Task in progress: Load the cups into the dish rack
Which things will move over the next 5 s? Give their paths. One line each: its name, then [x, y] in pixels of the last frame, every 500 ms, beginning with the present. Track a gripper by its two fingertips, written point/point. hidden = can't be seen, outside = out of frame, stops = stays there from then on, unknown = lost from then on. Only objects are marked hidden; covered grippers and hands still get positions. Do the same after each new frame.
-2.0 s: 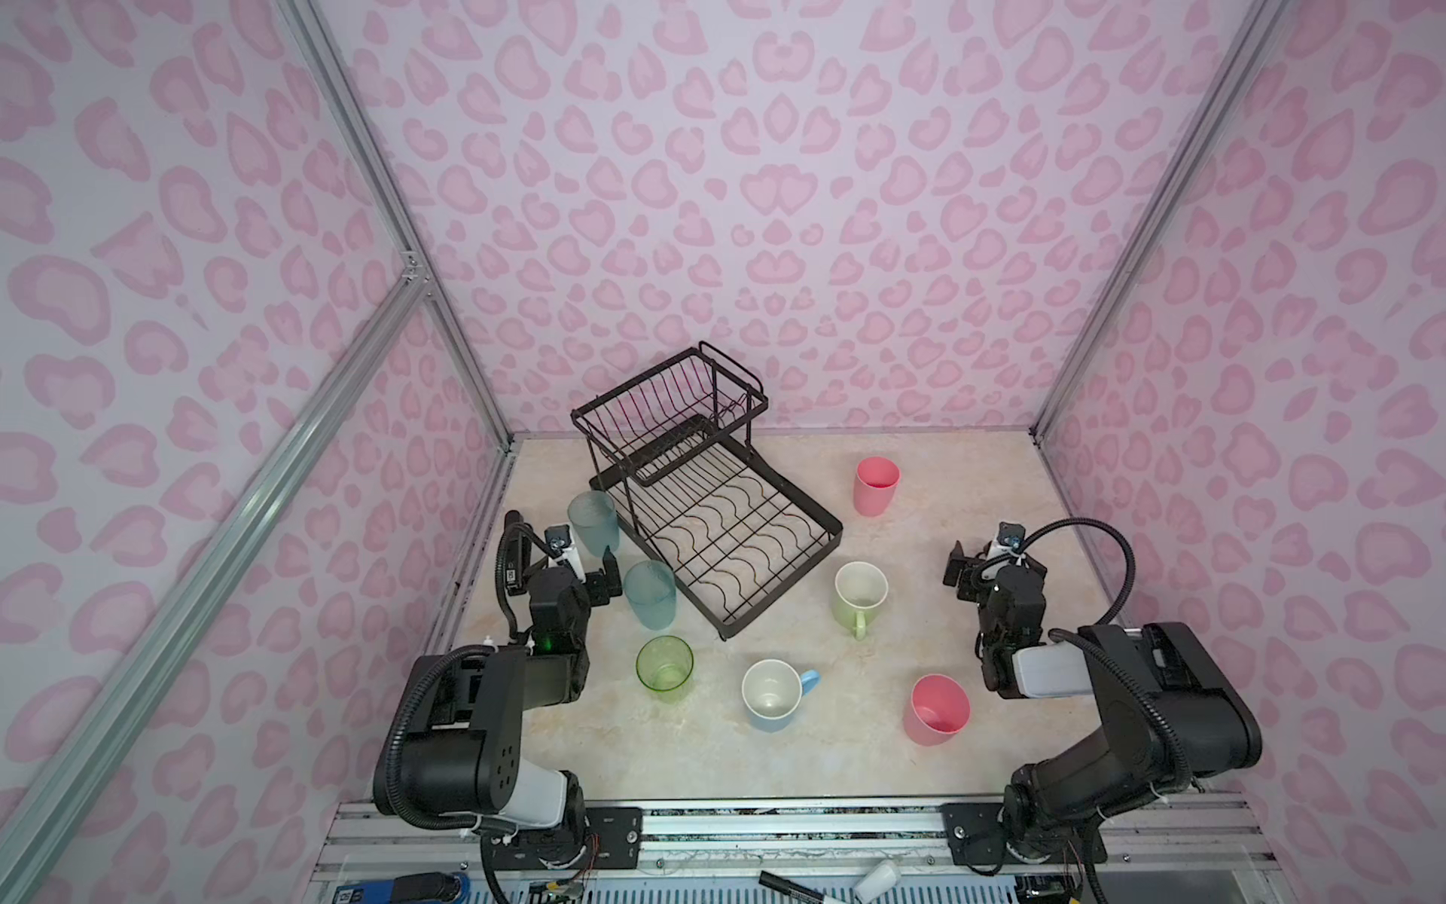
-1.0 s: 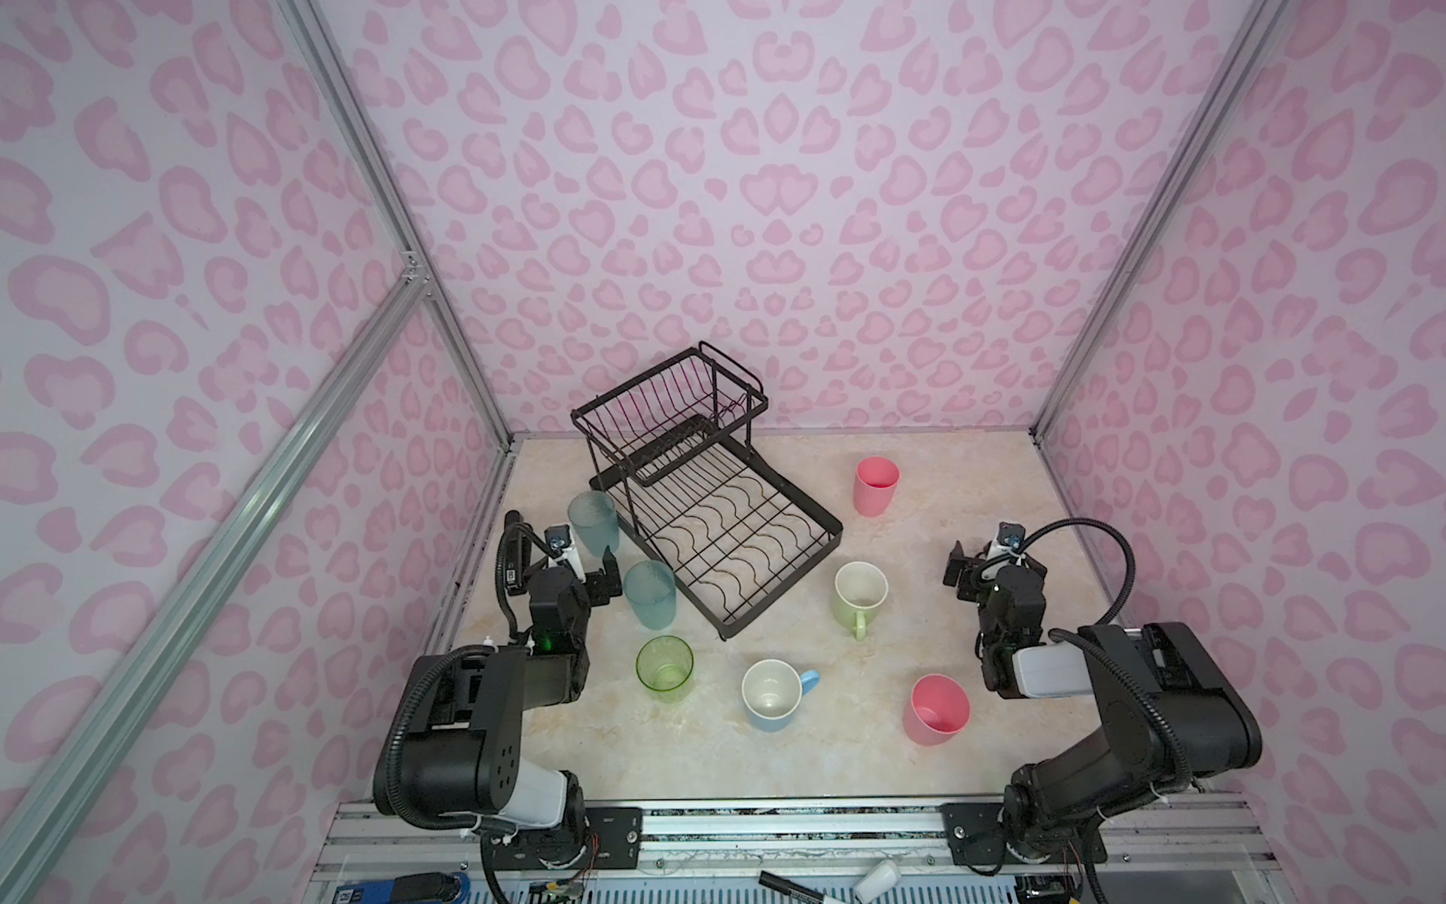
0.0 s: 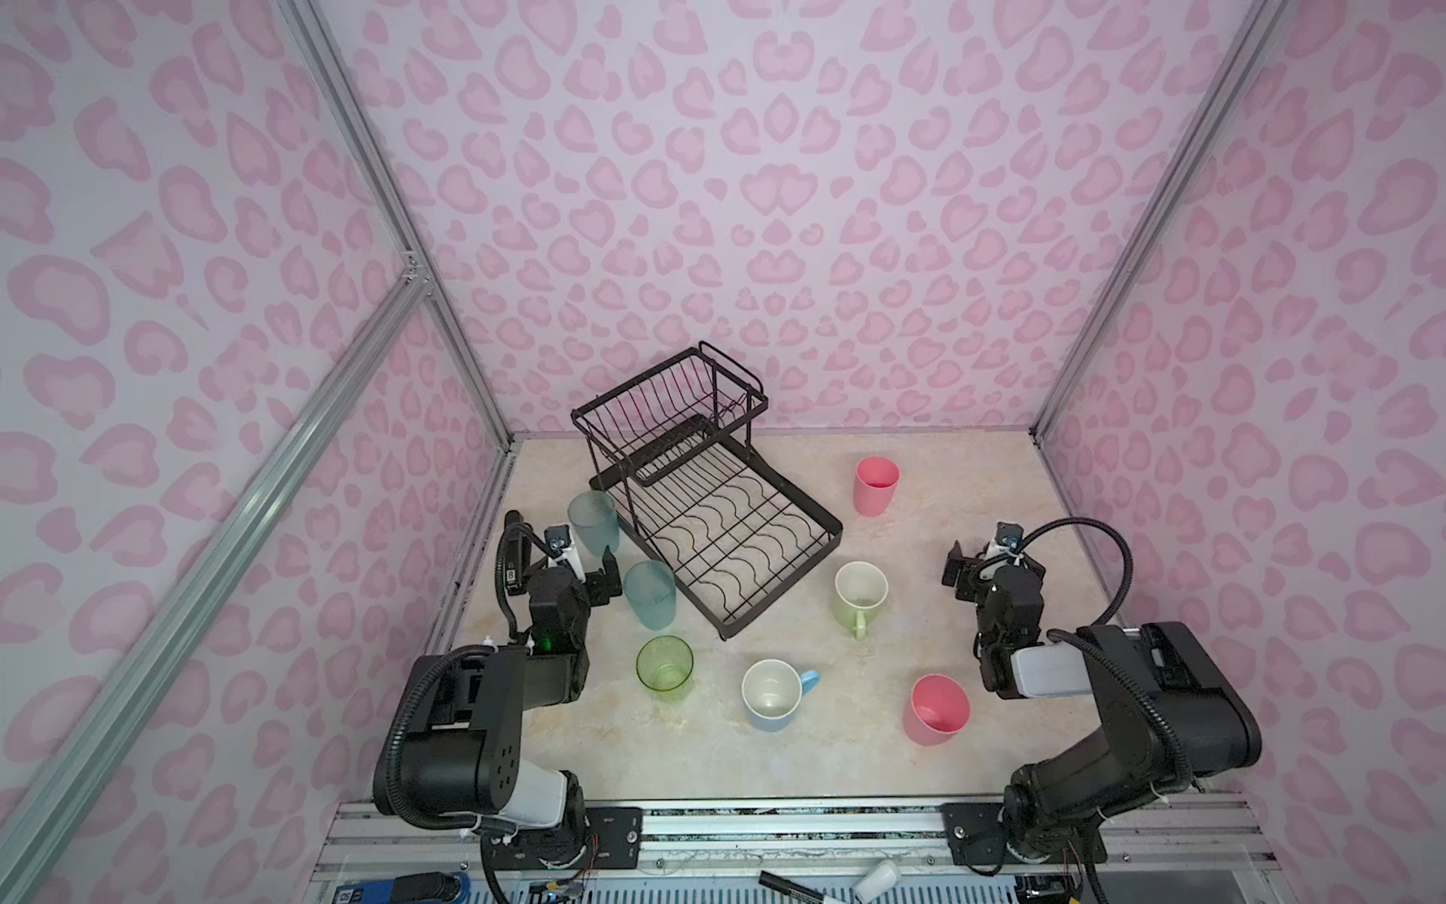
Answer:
left gripper: [542, 549]/[610, 547] [535, 535]/[601, 534] [528, 521]/[593, 521] [531, 509]/[589, 514] [549, 501]/[594, 515] [567, 492]/[599, 517] [575, 488]/[599, 516] [576, 488]/[596, 514] [579, 493]/[594, 513] stops
right gripper: [956, 542]/[1023, 549] [954, 535]/[1024, 543] [952, 527]/[1025, 537] [941, 520]/[1014, 531] [916, 516]/[983, 524] [891, 512]/[952, 518] [866, 524]/[922, 524] [841, 545]/[893, 539] [830, 554]/[880, 545] stops

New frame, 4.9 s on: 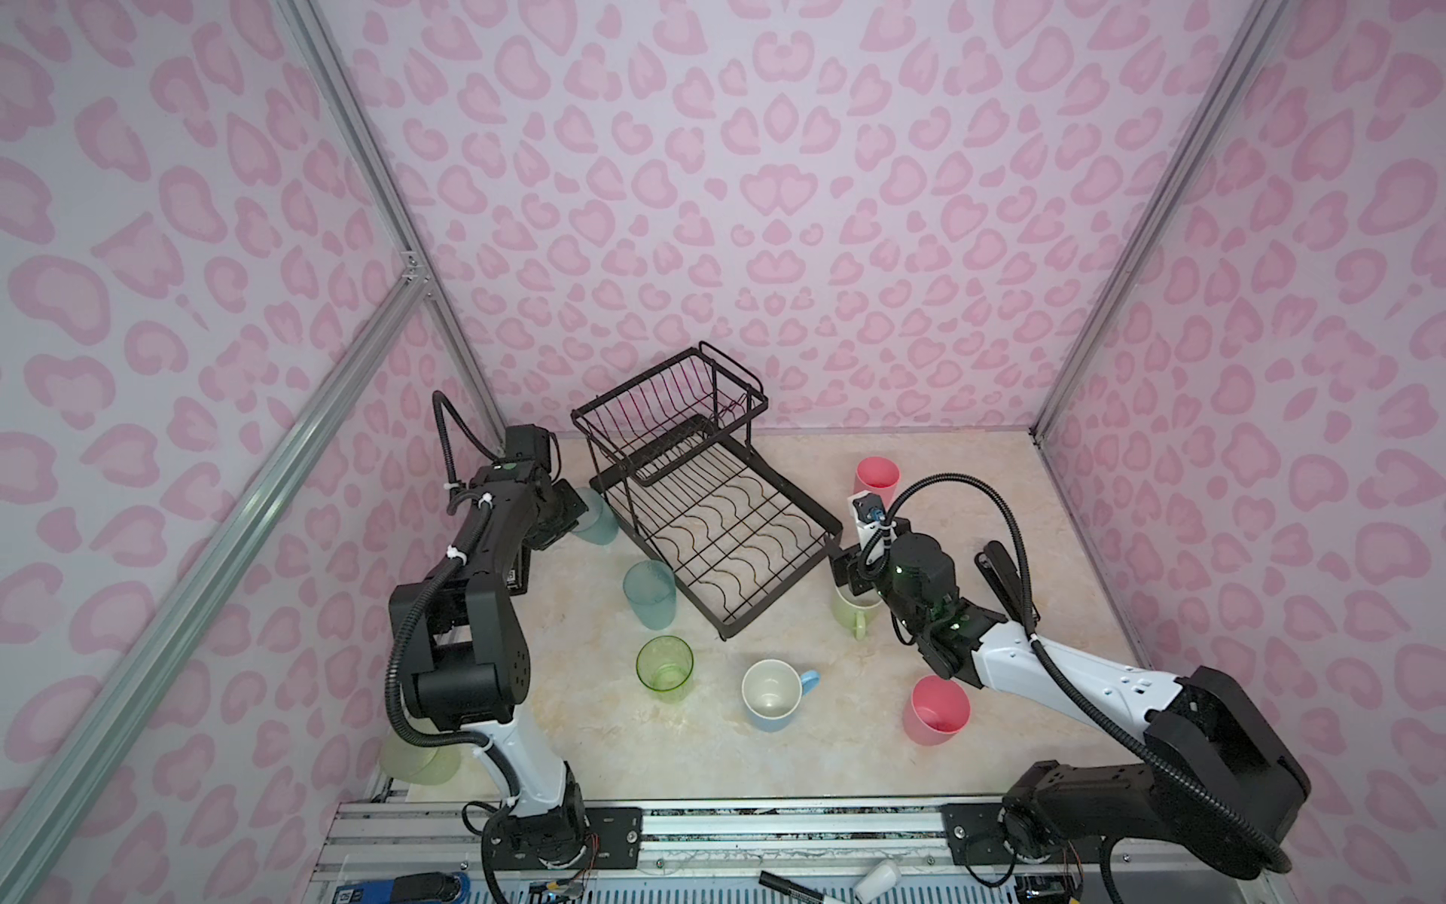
translucent teal cup: [590, 515] [576, 513] [546, 458] [568, 405] [659, 380] [742, 393] [825, 406] [859, 414] [859, 414] [860, 418] [831, 442]
left gripper: [581, 499]/[587, 508] [569, 504]/[578, 513] [545, 463]/[554, 473] [556, 417]/[564, 427] [627, 388]/[633, 397] [708, 399]/[714, 407] [790, 409]/[795, 416] [825, 416]/[830, 423] [829, 416]/[834, 423] [823, 413]/[830, 421] [766, 409]/[780, 423]
right gripper: [831, 551]/[881, 542] [834, 549]/[883, 540] [837, 541]/[883, 533] [846, 508]/[885, 509] [864, 453]/[888, 472] [877, 421]/[887, 455] [890, 390]/[886, 438] [887, 378]/[879, 434] [883, 380]/[879, 436] [885, 381]/[884, 436] [844, 405]/[855, 455]

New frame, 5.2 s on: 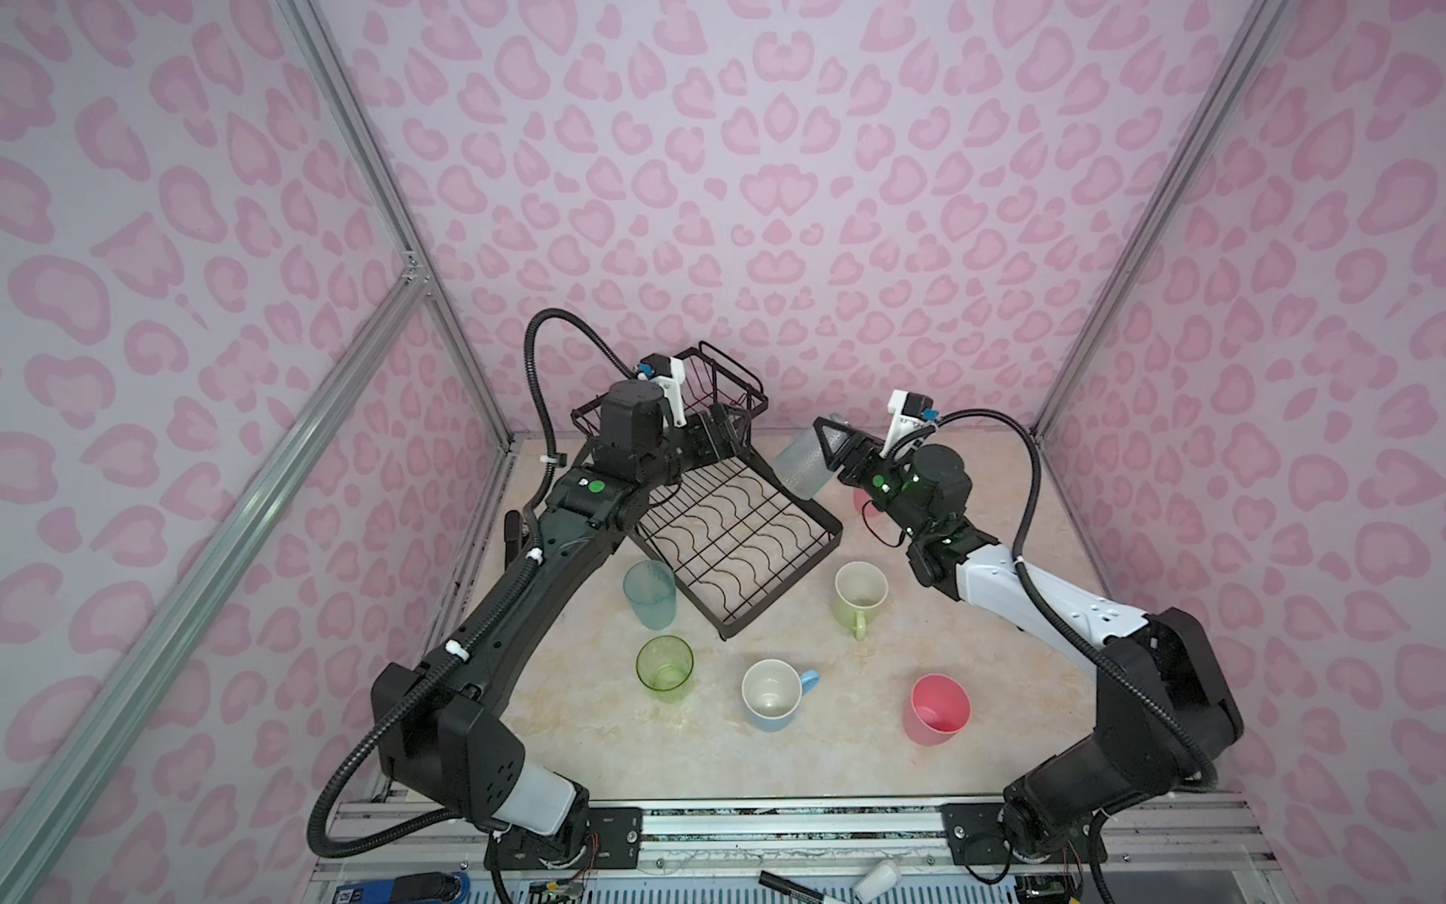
translucent teal cup: [811, 457] [773, 490] [758, 483] [750, 478] stops
left gripper: [730, 407]/[748, 425] [646, 427]/[669, 443] [625, 442]/[646, 458] [617, 449]/[638, 464] [612, 454]/[633, 468] [610, 455]/[630, 468] [609, 457]/[630, 470] stops
right gripper: [816, 420]/[834, 468] [759, 470]/[782, 499] [740, 464]/[765, 490] [731, 464]/[757, 487] [723, 466]/[752, 486] [717, 466]/[747, 485] [714, 467]/[746, 481] [714, 478]/[753, 476] [721, 474]/[761, 473] [732, 479]/[770, 475] [757, 493]/[793, 488]

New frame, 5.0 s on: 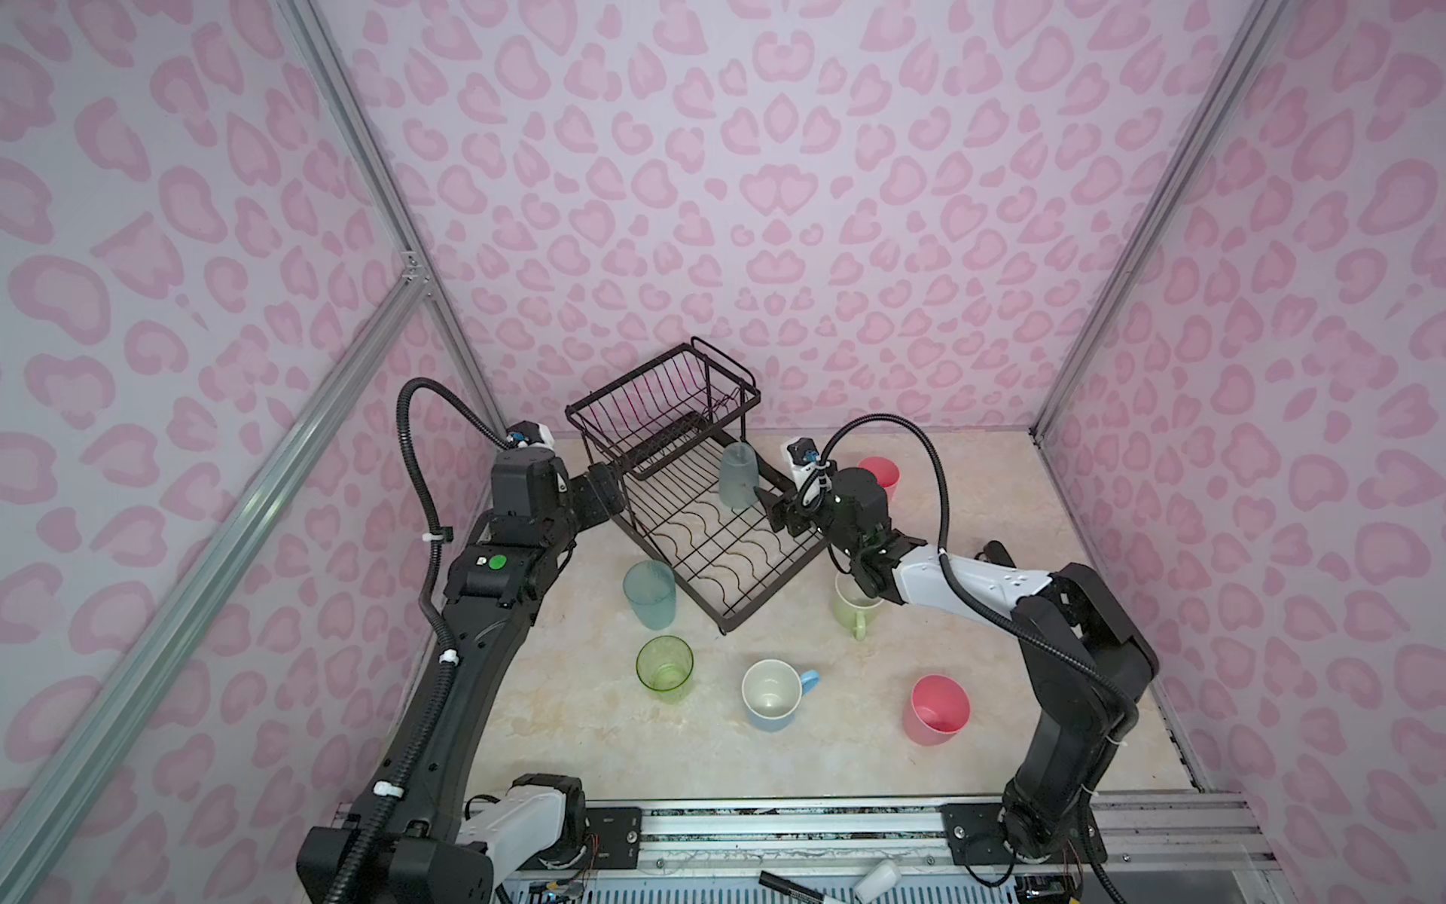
left gripper: [599, 461]/[621, 475] [589, 489]/[610, 510] [602, 546]/[627, 580] [625, 554]/[652, 588] [629, 556]/[652, 589] [633, 559]/[651, 590] [636, 565]/[650, 588] [637, 570]/[648, 585] [638, 575]/[648, 586] stops
right gripper: [757, 493]/[793, 488] [785, 524]/[824, 518] [789, 536]/[830, 528] [781, 546]/[822, 537] [776, 550]/[817, 541] stops

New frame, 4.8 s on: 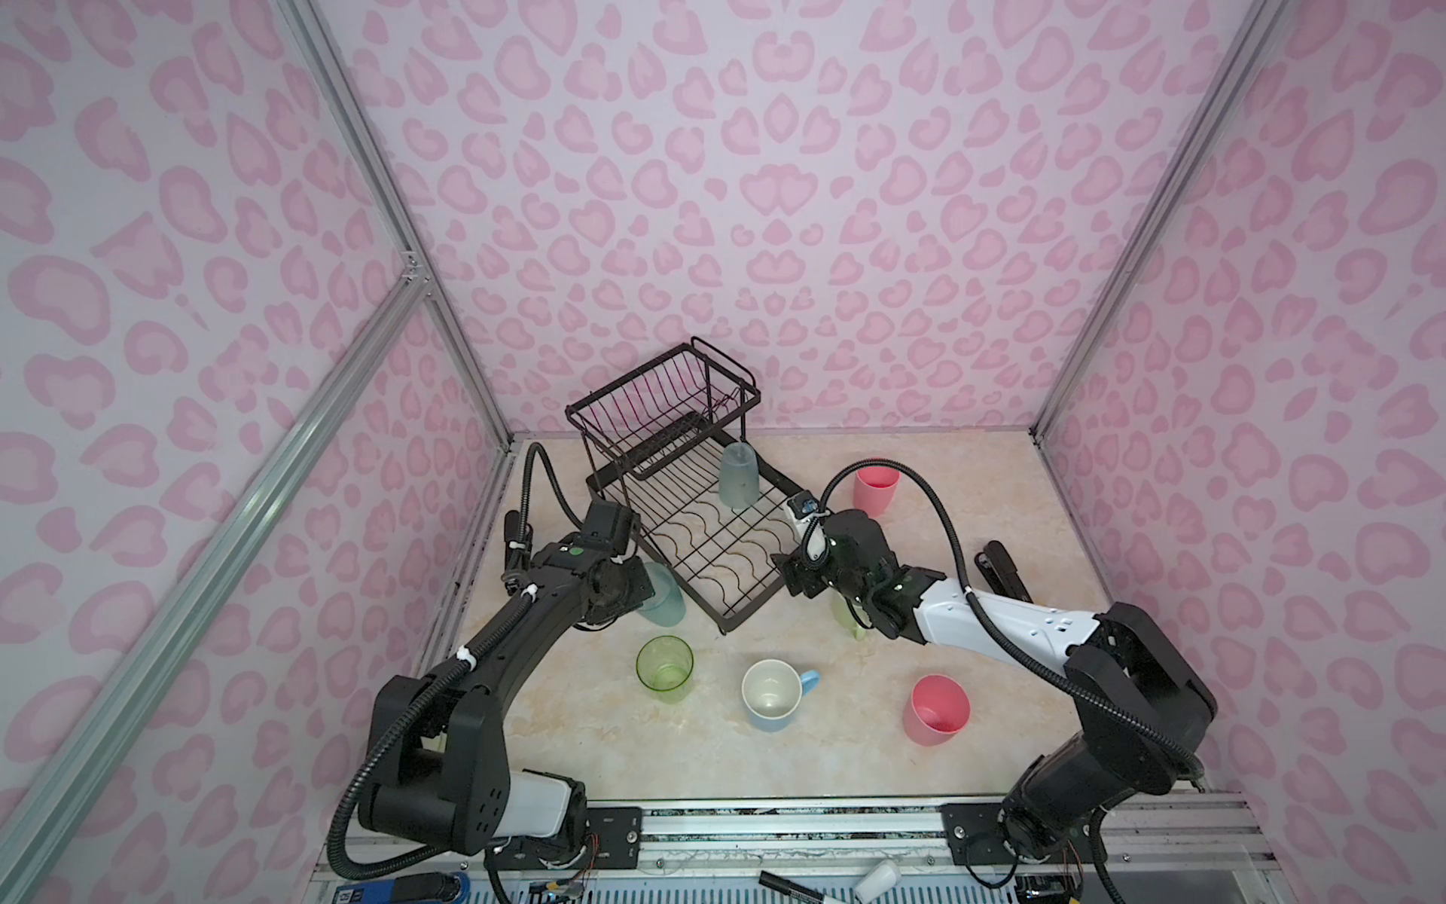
translucent teal cup: [655, 592] [651, 581] [670, 558] [709, 526] [780, 477] [829, 459] [843, 441] [851, 439] [855, 440] [851, 449] [821, 473]
left gripper: [646, 581]/[655, 592] [642, 579]/[651, 590] [649, 557]/[656, 569] [678, 524]/[684, 534] [746, 472]/[750, 481] [795, 452]/[802, 459] [813, 432]/[818, 441] [821, 432]/[832, 437] [817, 437]/[833, 442] [794, 447]/[813, 449] [743, 455]/[768, 453]
right gripper: [770, 554]/[813, 545] [768, 554]/[811, 545] [767, 537]/[804, 539] [798, 497]/[824, 516] [870, 434]/[881, 470] [877, 407]/[879, 452] [868, 405]/[870, 459] [863, 401]/[867, 460] [862, 401]/[869, 461] [856, 410]/[868, 466] [815, 435]/[835, 480]

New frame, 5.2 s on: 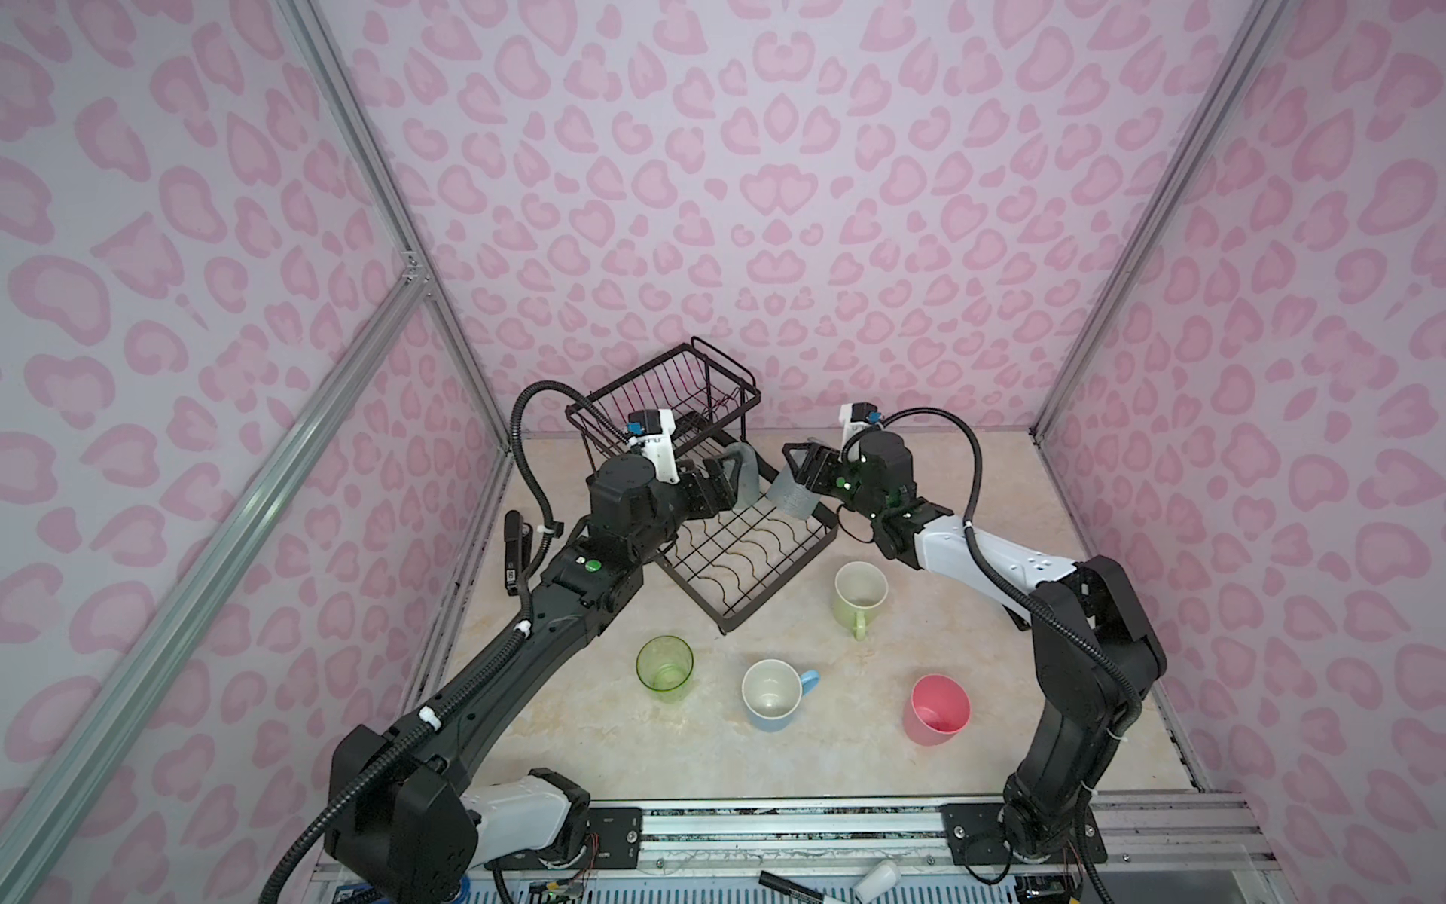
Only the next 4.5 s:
translucent teal cup: [800, 486] [785, 492] [773, 497] stops
left gripper: [716, 459]/[743, 454] [665, 485]/[693, 484] [648, 495]/[675, 496] [645, 499]/[672, 501] [647, 501]/[673, 503] [648, 503]/[673, 506] [648, 506]/[673, 508] [643, 518]/[667, 523] [637, 530]/[660, 538] [633, 540]/[655, 549]
right gripper: [784, 447]/[809, 488] [763, 474]/[792, 499] [750, 490]/[783, 503] [746, 495]/[780, 503] [746, 495]/[781, 502] [747, 495]/[786, 499] [750, 495]/[793, 495] [755, 517]/[799, 512] [760, 539]/[804, 529] [764, 556]/[809, 542]

